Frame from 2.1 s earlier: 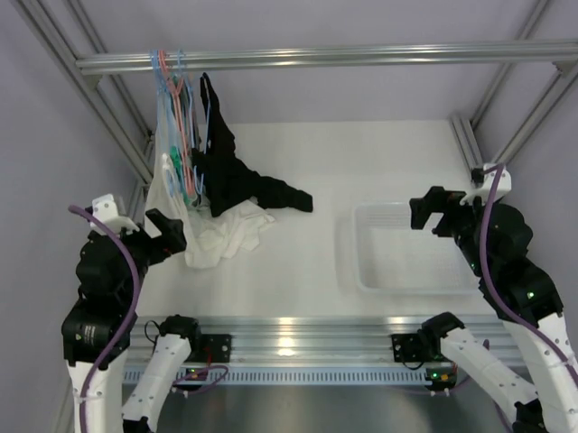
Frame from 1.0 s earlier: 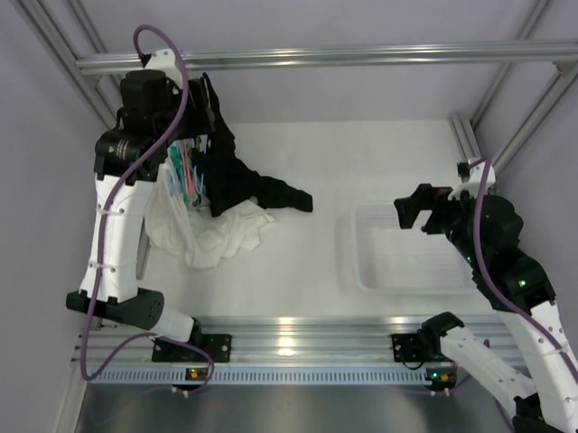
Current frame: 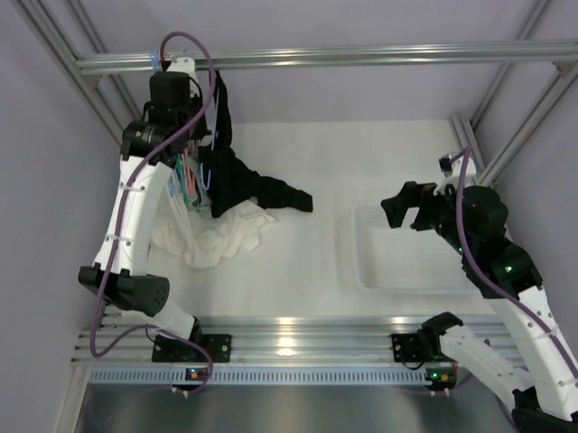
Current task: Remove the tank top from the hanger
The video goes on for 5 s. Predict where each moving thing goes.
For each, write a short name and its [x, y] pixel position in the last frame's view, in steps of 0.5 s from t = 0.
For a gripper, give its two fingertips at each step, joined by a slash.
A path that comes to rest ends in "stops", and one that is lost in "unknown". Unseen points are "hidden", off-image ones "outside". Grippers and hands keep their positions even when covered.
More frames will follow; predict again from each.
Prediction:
black tank top: [240, 174] [244, 176] [249, 178] [256, 187] [263, 205] [266, 212] [269, 211] [272, 212] [271, 219] [278, 230] [275, 240]
light blue hanger: [206, 123] [215, 131] [224, 141] [236, 162] [252, 199] [258, 215] [259, 216] [259, 208] [256, 185] [248, 122] [219, 105]
robot's left gripper: [198, 124]/[199, 124] [200, 121]/[200, 121] [201, 128]/[202, 128] [226, 183]/[226, 183] [246, 227]/[246, 227] [248, 230]/[249, 230] [249, 231]/[250, 231] [251, 240]/[251, 240] [234, 218]/[235, 219] [248, 153]/[248, 154] [214, 136]/[214, 137]
robot's right gripper: [383, 201]/[418, 197] [377, 202]/[411, 197] [369, 202]/[400, 197] [331, 201]/[351, 186] [303, 185]/[315, 176] [299, 181]/[305, 177] [311, 171]/[312, 171] [335, 140]/[335, 140] [320, 176]/[320, 176] [283, 252]/[283, 252] [308, 256]/[309, 255]

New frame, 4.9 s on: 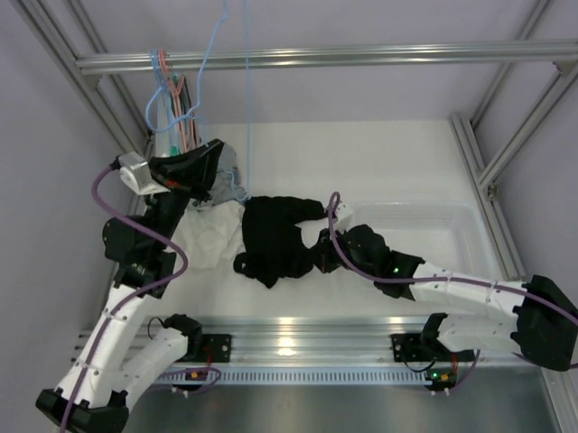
black tank top: [275, 239] [274, 245] [274, 245] [274, 245] [274, 245] [274, 245] [274, 245] [274, 246] [284, 247] [297, 241] [331, 195]
light blue hanger: [215, 95] [237, 148] [239, 187] [236, 119] [247, 117] [242, 119] stops
robot's left gripper: [220, 139]/[220, 140] [230, 181]/[230, 181] [231, 202]/[231, 202] [230, 127]/[230, 127] [246, 121]/[247, 121] [241, 125]/[245, 125] [202, 154]/[239, 150] [167, 199]/[204, 198] [165, 208]/[203, 207] [160, 210]/[198, 207] [160, 212]/[198, 208]
robot's right gripper: [304, 253]/[305, 253] [301, 262]/[317, 255] [305, 240]/[335, 228] [307, 241]/[337, 228] [308, 242]/[337, 228] [303, 250]/[330, 233] [278, 245]/[300, 224] [267, 244]/[284, 221] [288, 240]/[290, 239] [300, 206]/[301, 205] [326, 136]/[327, 136]

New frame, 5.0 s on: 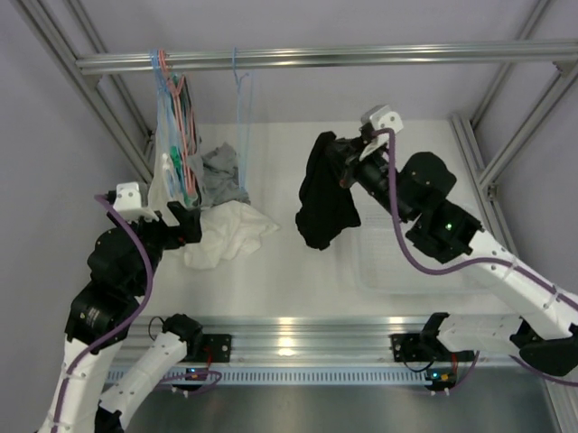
black tank top: [327, 195] [393, 198] [435, 227] [414, 237] [404, 243] [403, 246] stops
robot's left gripper: [160, 212]/[197, 207] [158, 214]/[195, 209] [167, 214]/[203, 210] [167, 214]/[204, 210] [161, 203]/[198, 199] [172, 147]/[211, 142] [191, 107]/[204, 105] [181, 109]/[192, 107] [173, 111]/[182, 109] [178, 113]/[186, 112] [179, 117]/[187, 116]
robot's right gripper: [322, 142]/[323, 141] [422, 128]/[423, 127] [436, 176]/[437, 176] [424, 195]/[425, 195] [411, 196]/[451, 202] [394, 186]/[429, 184] [378, 193]/[404, 186] [375, 194]/[398, 186] [375, 194]/[397, 187] stops

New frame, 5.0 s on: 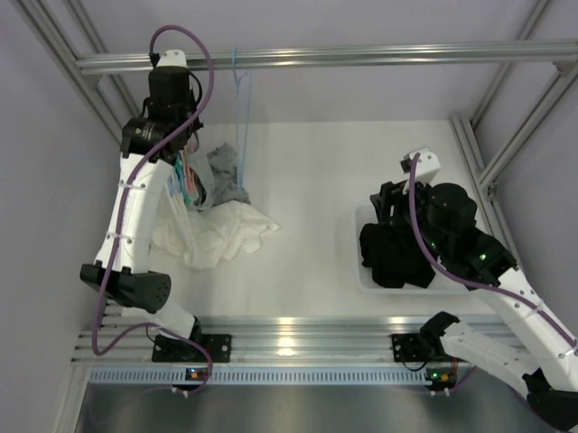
grey tank top: [215, 169] [215, 169] [215, 169] [217, 166] [219, 160] [226, 160] [227, 177] [237, 208] [249, 221] [252, 223] [256, 223]
pink hanger: [184, 126] [183, 126] [186, 126] [195, 125] [203, 124] [199, 134] [205, 167] [231, 228] [245, 254] [247, 260] [249, 259]
robot's left gripper: [178, 117]/[187, 116] [175, 118]/[187, 116] [179, 120]/[188, 119] [190, 126]/[191, 126] [205, 125]/[206, 125] [200, 130]/[202, 130] [203, 164]/[204, 164] [229, 245]/[230, 245] [241, 267]/[242, 267] [246, 273]/[247, 273] [247, 272]/[248, 272]
robot's right gripper: [372, 195]/[393, 187] [371, 196]/[391, 188] [371, 196]/[391, 188] [372, 196]/[392, 188] [371, 196]/[390, 189] [370, 196]/[389, 188] [358, 199]/[375, 189] [315, 222]/[325, 210] [282, 240]/[296, 229] [277, 225]/[285, 219] [308, 199]/[309, 199]

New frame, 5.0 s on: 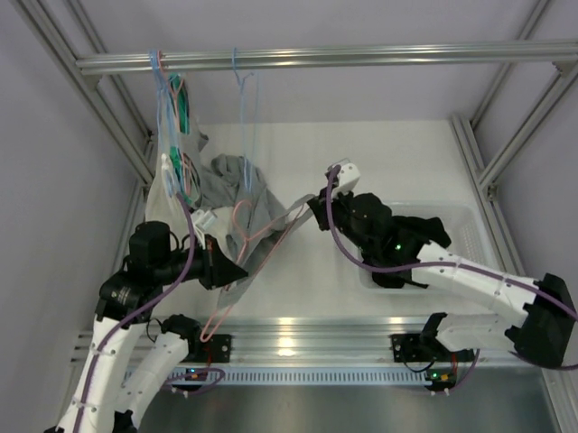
grey tank top: [256, 223] [286, 220] [284, 241] [287, 260] [287, 262] [287, 262] [287, 262] [287, 262] [287, 262] [287, 261] [285, 257]
pink hanger: [249, 259] [256, 229] [271, 158] [277, 120] [266, 145] [266, 130] [260, 108] [258, 115] [258, 119] [263, 122] [262, 122]
robot's left gripper: [247, 272]/[248, 272] [245, 259]/[245, 260] [256, 190]/[257, 191] [285, 158]/[286, 159] [261, 174]/[262, 174] [262, 152]/[263, 152] [259, 115]/[260, 114] [261, 121]/[262, 121] [255, 132]/[275, 130] [220, 169]/[256, 170] [177, 207]/[214, 204]
robot's right gripper: [308, 199]/[309, 199] [355, 160]/[356, 159] [321, 205]/[322, 205] [319, 240]/[339, 223] [327, 234]/[350, 218] [327, 233]/[350, 217] [327, 231]/[350, 215] [324, 231]/[346, 215] [314, 240]/[337, 221] [290, 257]/[312, 237] [279, 262]/[301, 245]

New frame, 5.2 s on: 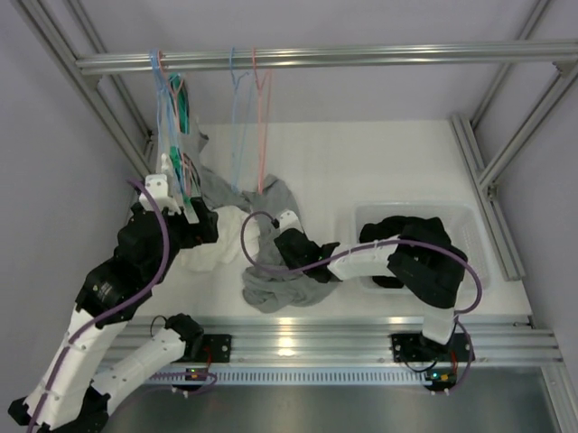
grey tank top: [284, 255] [311, 240] [352, 223] [387, 224] [386, 237] [386, 240] stops
robot's left gripper: [177, 217]/[214, 213] [162, 222]/[199, 215] [166, 224]/[203, 217] [163, 223]/[201, 216] [164, 223]/[201, 216] [164, 223]/[202, 216] [165, 222]/[202, 215] [150, 177]/[189, 167] [169, 109]/[198, 103] [175, 113]/[198, 109] [177, 115]/[197, 113]
robot's right gripper: [289, 254]/[297, 249] [314, 220]/[316, 220] [356, 181]/[357, 180] [399, 192]/[401, 191] [404, 211]/[405, 211] [385, 227]/[395, 224] [380, 214]/[419, 209] [385, 208]/[386, 208] [374, 198]/[402, 191] [371, 200]/[402, 191] [369, 200]/[401, 191]

